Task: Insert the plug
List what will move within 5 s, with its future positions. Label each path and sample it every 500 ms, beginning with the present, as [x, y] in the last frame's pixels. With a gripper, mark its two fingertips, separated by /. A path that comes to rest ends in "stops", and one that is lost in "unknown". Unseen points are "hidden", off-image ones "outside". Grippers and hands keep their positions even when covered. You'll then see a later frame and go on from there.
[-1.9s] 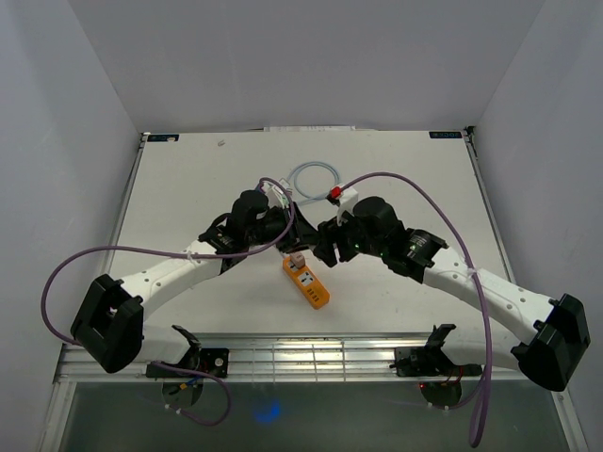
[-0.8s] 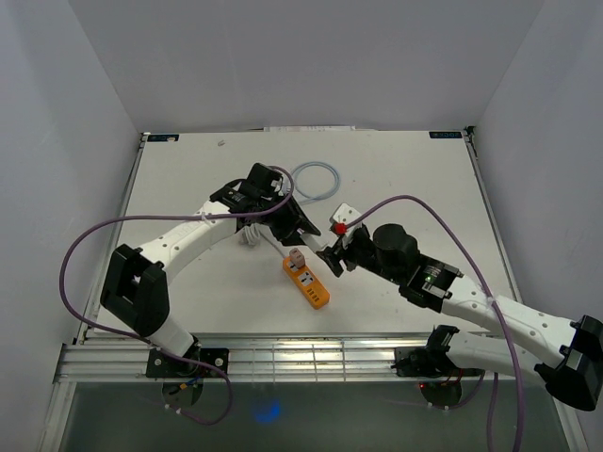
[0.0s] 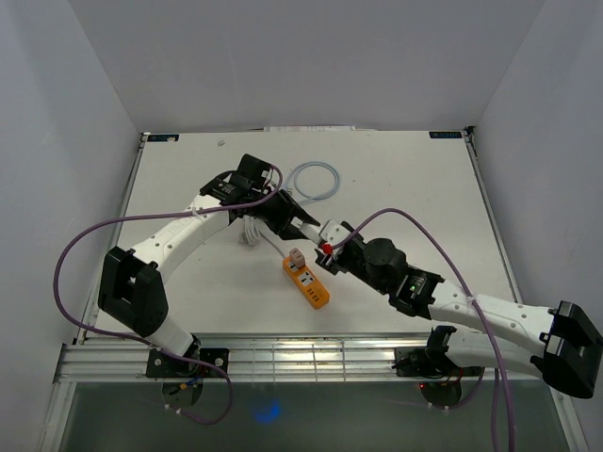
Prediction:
white charger plug: [307, 230] [304, 233] [303, 234] [308, 237] [311, 240] [310, 239] [315, 241] [322, 244] [317, 280] [306, 309] [315, 306]
robot's left gripper: [312, 236]/[319, 225] [309, 240]/[316, 229] [308, 243]/[315, 231] [308, 244]/[316, 231] [308, 244]/[316, 232] [308, 244]/[315, 232] [307, 245]/[315, 233] [282, 247]/[304, 226] [272, 238]/[294, 232] [268, 234]/[289, 229] [259, 230]/[280, 223]
robot's right gripper: [315, 247]/[328, 229] [313, 244]/[322, 232] [312, 246]/[320, 234] [316, 248]/[324, 237] [314, 249]/[326, 231] [309, 250]/[321, 232] [309, 247]/[316, 235] [322, 248]/[331, 239] [311, 283]/[318, 275] [306, 310]/[312, 305] [315, 305]/[322, 301]

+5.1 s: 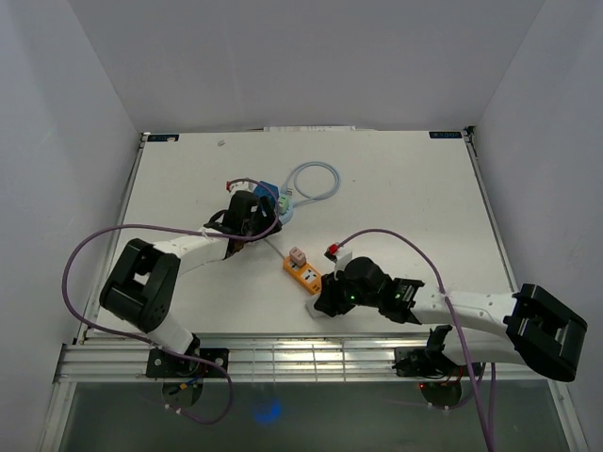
white charger plug: [317, 306] [327, 283] [334, 256] [337, 253] [340, 256] [340, 270] [341, 277] [343, 279] [344, 273] [343, 260] [336, 256]
orange power strip: [308, 281] [316, 267] [320, 259] [320, 259] [320, 259] [321, 258] [321, 257] [321, 256] [320, 259] [321, 264] [324, 268]
pink adapter: [298, 256] [302, 247] [305, 241] [305, 241] [305, 241] [305, 241] [306, 241] [307, 243] [305, 257] stops
bundled white cord: [252, 225] [249, 223] [247, 221] [247, 221] [247, 221] [247, 221] [247, 221] [247, 223] [244, 240] [243, 249] [243, 249]
robot's left gripper: [258, 230]/[279, 223] [258, 241]/[279, 232] [269, 265]/[292, 258] [262, 259]/[285, 249] [267, 233]/[290, 225] [292, 218]/[314, 213] [298, 226]/[319, 222] [289, 231]/[309, 225] [280, 255]/[300, 248] [284, 262]/[305, 252] [292, 259]/[312, 248]
robot's right gripper: [315, 304]/[323, 299] [330, 277]/[339, 273] [333, 255]/[342, 251] [337, 255]/[346, 250] [339, 256]/[348, 252] [337, 267]/[346, 263] [340, 277]/[349, 274] [342, 275]/[352, 272] [343, 266]/[353, 264] [338, 250]/[348, 247] [331, 250]/[340, 247]

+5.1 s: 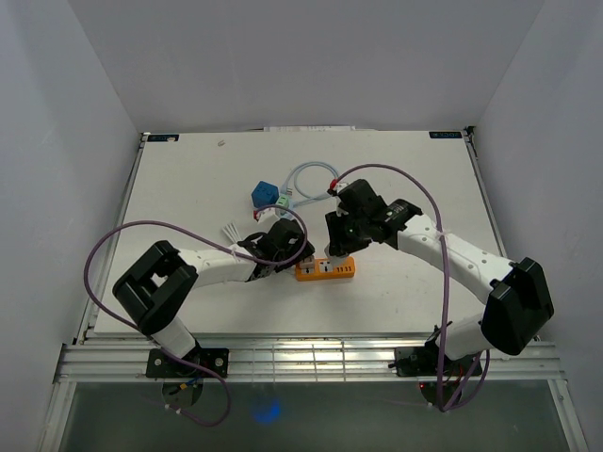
robot's left gripper: [292, 259]/[312, 248] [291, 258]/[311, 246] [292, 257]/[311, 246] [292, 257]/[311, 246] [291, 257]/[311, 246] [291, 257]/[311, 246] [291, 257]/[311, 246] [292, 257]/[311, 246] [293, 258]/[313, 246] [289, 255]/[309, 244] [278, 255]/[299, 244]
robot's right gripper: [331, 251]/[341, 248] [328, 262]/[338, 260] [322, 258]/[333, 256] [322, 255]/[333, 253] [319, 257]/[330, 255] [323, 258]/[334, 256] [322, 259]/[333, 256] [321, 259]/[332, 257] [320, 261]/[331, 259] [319, 259]/[335, 256] [316, 247]/[337, 243]

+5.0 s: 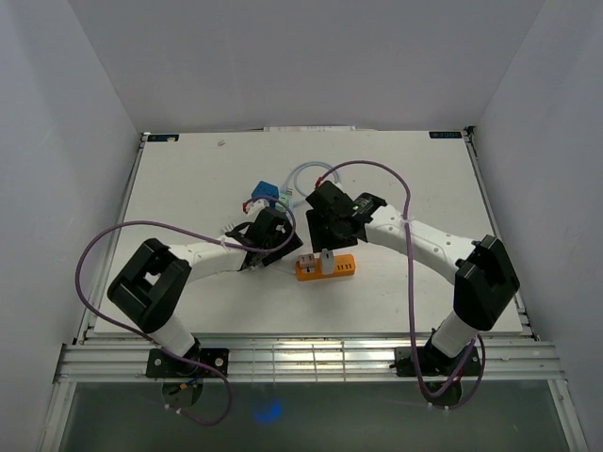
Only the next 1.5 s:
robot's left gripper: [280, 254]/[301, 242] [261, 236]/[287, 227] [217, 246]/[240, 240] [218, 249]/[242, 244]
robot's right gripper: [316, 249]/[337, 245] [338, 242]/[367, 235] [378, 247]/[409, 243] [389, 246]/[419, 245]

